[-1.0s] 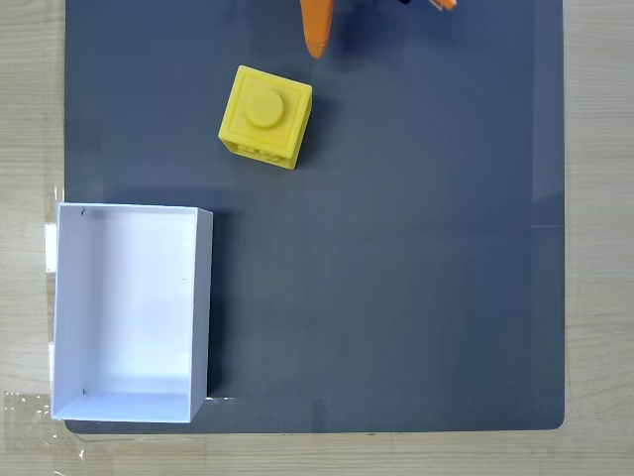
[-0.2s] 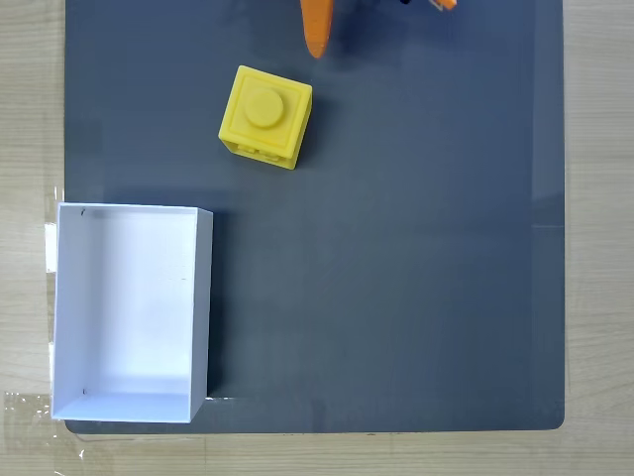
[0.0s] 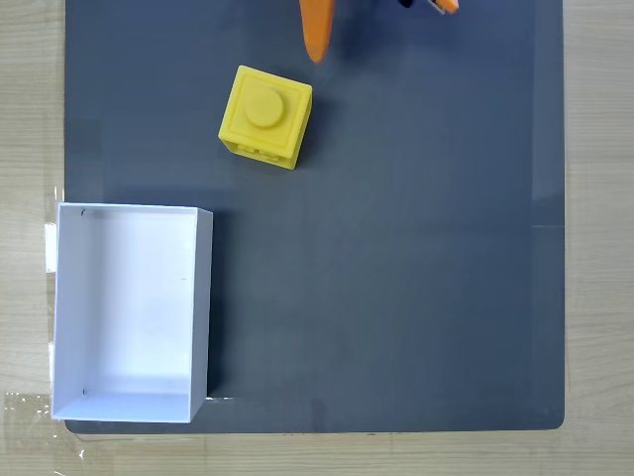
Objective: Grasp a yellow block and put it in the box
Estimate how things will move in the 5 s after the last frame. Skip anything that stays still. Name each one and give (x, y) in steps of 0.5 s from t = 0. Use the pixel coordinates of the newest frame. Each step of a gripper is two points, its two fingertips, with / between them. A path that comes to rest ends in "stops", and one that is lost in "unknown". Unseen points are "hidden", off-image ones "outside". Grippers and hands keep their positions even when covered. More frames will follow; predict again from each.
yellow block: (266, 117) (266, 117) (266, 117) (266, 117) (267, 117) (284, 147) (255, 229) (127, 307) (107, 333) (135, 341) (147, 344)
gripper: (321, 62)/(321, 66) (331, 73)/(331, 79) (260, 61)/(245, 108) (271, 34)/(261, 142) (275, 78)/(268, 169) (282, 90)/(280, 140) (286, 232)/(273, 288) (96, 303)/(55, 357) (130, 309)/(104, 360) (130, 306)/(95, 387) (147, 317)/(116, 413)

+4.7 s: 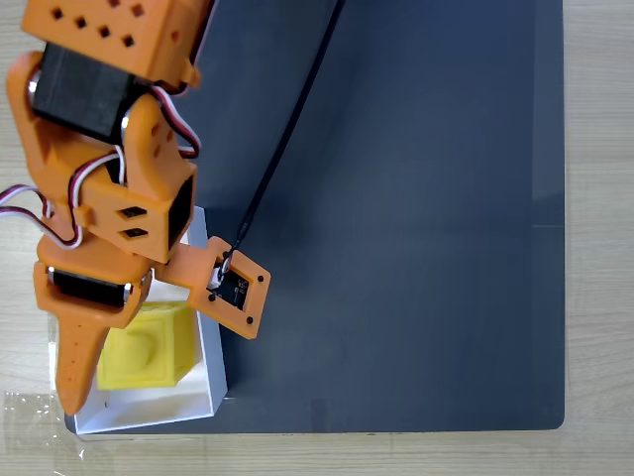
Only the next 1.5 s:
gripper: (130, 306)/(94, 394) (168, 273)/(148, 316) (256, 73)/(255, 75) (306, 53)/(306, 56)

